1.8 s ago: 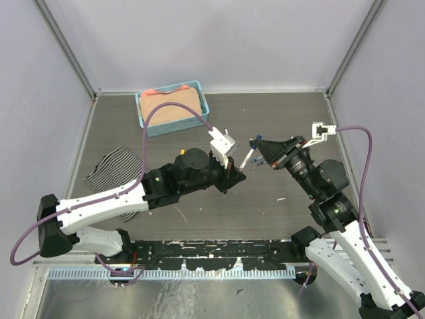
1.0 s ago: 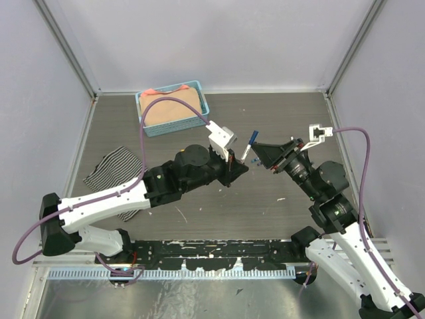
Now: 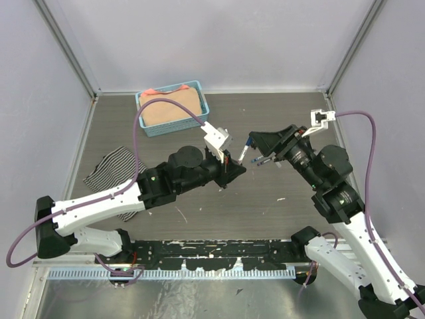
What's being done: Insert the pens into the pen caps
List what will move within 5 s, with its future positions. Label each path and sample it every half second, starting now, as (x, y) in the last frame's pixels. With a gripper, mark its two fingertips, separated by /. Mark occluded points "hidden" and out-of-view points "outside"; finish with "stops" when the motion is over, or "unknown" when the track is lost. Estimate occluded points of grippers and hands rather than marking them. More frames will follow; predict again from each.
white marker with blue cap: (245, 150) (245, 152) (245, 153) (247, 154) (247, 155) (243, 155) (249, 154) (234, 136) (232, 147) (230, 150) (229, 151)
robot's left gripper: (244, 167)/(244, 167) (245, 169)/(245, 169) (244, 170)/(244, 170) (244, 169)/(244, 169) (244, 168)/(244, 168) (237, 171)/(237, 171) (239, 170)/(239, 170) (233, 151)/(233, 151) (229, 164)/(229, 164) stops
robot's right gripper: (251, 132)/(260, 133) (249, 132)/(255, 132) (249, 133)/(251, 133) (250, 135)/(252, 135) (250, 137)/(252, 137) (242, 147)/(244, 148) (234, 161)/(236, 162) (238, 154)/(251, 154) (241, 140)/(257, 140) (234, 126)/(251, 129) (229, 131)/(241, 132)

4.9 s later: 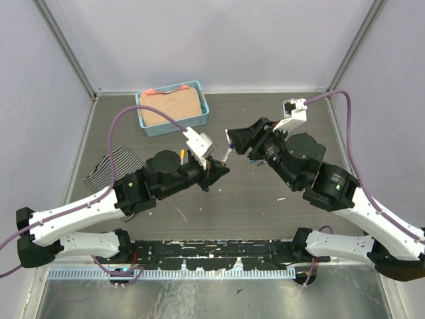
white marker with blue cap: (229, 151) (229, 151) (230, 152) (230, 159) (230, 167) (235, 157) (237, 148) (234, 150) (232, 151) stops
robot's left gripper: (227, 167)/(227, 167) (228, 167)/(228, 167) (228, 168)/(228, 168) (226, 174)/(226, 174) (222, 179)/(222, 180) (230, 176)/(230, 176) (233, 165)/(233, 165) (228, 171)/(228, 171) (228, 170)/(228, 170) stops
robot's right gripper: (230, 130)/(242, 131) (228, 132)/(235, 133) (232, 134)/(234, 135) (232, 146)/(234, 147) (232, 153)/(234, 154) (238, 146)/(241, 147) (229, 147)/(241, 147) (242, 131)/(259, 134) (231, 127)/(245, 130) (231, 133)/(239, 135) (231, 135)/(233, 136)

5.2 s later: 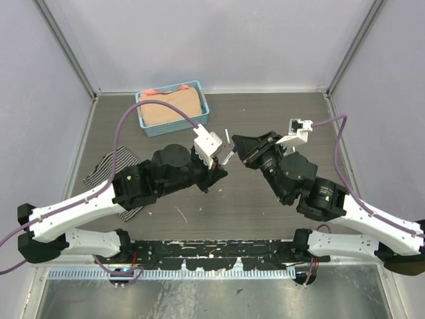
white marker with blue cap: (230, 155) (226, 157) (229, 159) (223, 169) (216, 160) (211, 152) hidden hidden hidden hidden (189, 166)
robot's left gripper: (225, 168)/(226, 168) (216, 170)/(216, 170) (227, 169)/(227, 169) (214, 187)/(214, 187) (211, 181)/(211, 181) (205, 170)/(205, 170) (192, 176)/(192, 176) (188, 176)/(188, 176) (187, 173)/(189, 173) (185, 172)/(190, 173) (184, 170)/(191, 171)
robot's right gripper: (230, 140)/(233, 141) (227, 144)/(229, 145) (230, 141)/(237, 142) (242, 150)/(259, 151) (247, 147)/(265, 149) (255, 146)/(272, 151) (251, 155)/(268, 159) (251, 157)/(268, 161) stops

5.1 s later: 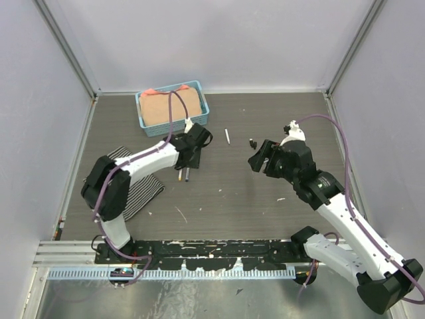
purple pen: hidden hidden (267, 160) (267, 160) (267, 160) (267, 160) (267, 161) (268, 161) (268, 167) (256, 183) (241, 198)
teal pen: hidden hidden (263, 156) (263, 156) (263, 156) (263, 156) (263, 156) (262, 155) (259, 151) stops
robot's left gripper: (185, 164)/(193, 165) (176, 156)/(190, 159) (162, 154)/(183, 159) (156, 154)/(177, 160) (156, 154)/(177, 160) (156, 154)/(177, 160) (156, 154)/(177, 160) (157, 154)/(178, 161) (157, 155)/(178, 161) (158, 157)/(180, 163) (161, 164)/(182, 168)
robot's right gripper: (250, 160)/(267, 163) (254, 156)/(271, 161) (262, 151)/(277, 158) (269, 152)/(279, 157) (268, 158)/(276, 162) (267, 158)/(273, 161) (267, 159)/(272, 161) (267, 160)/(271, 162) (269, 166)/(271, 167) (254, 181)/(256, 182) (238, 199)/(241, 200)

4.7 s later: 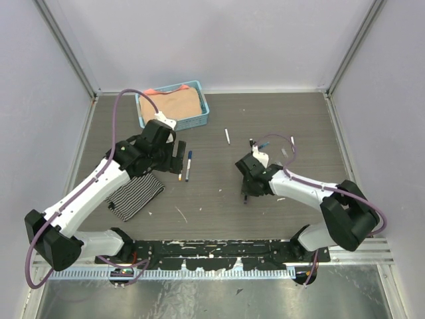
purple pen: (246, 193) (237, 203) (237, 203) (237, 203) (237, 203) (237, 203) (236, 203) hidden hidden (233, 179) (233, 179)
robot's left gripper: (159, 161)/(181, 166) (161, 166)/(183, 170) (166, 172)/(189, 173) (197, 187)/(219, 191) (223, 197)/(239, 200) (229, 204)/(239, 206) (235, 205)/(236, 205) (225, 202)/(225, 202) (225, 191)/(225, 191) (227, 190)/(227, 190) (229, 190)/(229, 190)
robot's right gripper: (246, 192)/(248, 192) (236, 201)/(241, 202) (238, 189)/(244, 191) (265, 173)/(272, 177) (284, 174)/(290, 179) (289, 173)/(296, 178) (289, 174)/(297, 180) (277, 176)/(286, 182) (249, 168)/(257, 172) (238, 173)/(245, 176) (230, 177)/(235, 179)

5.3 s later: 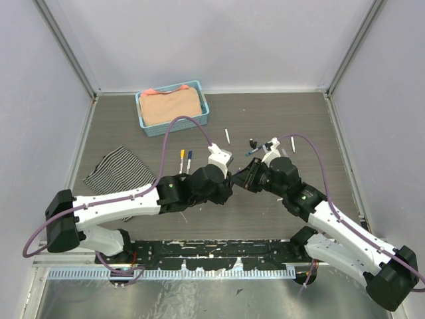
purple pen: (234, 178) (234, 178) (233, 178) (227, 176) (217, 170) (208, 163) (205, 161) (206, 164) (206, 164) (205, 163) (203, 161)
clear pen cap: hidden hidden hidden hidden hidden (279, 164) (279, 164) (279, 165) (275, 167) (267, 170) (258, 172)
robot's left gripper: (227, 189)/(232, 191) (225, 189)/(232, 192) (227, 190)/(231, 192) (227, 190)/(227, 190) (212, 182)/(212, 182) (203, 178)/(203, 178) (200, 176)/(200, 176) (201, 179)/(201, 179) stops
robot's right gripper: (230, 178)/(231, 179) (229, 179)/(230, 180) (228, 177)/(230, 178) (231, 170)/(239, 172) (248, 162)/(261, 164) (270, 158)/(282, 161) (275, 164)/(287, 167) (277, 165)/(288, 168) (277, 164)/(286, 166) (277, 164)/(282, 165) (267, 167)/(270, 167)

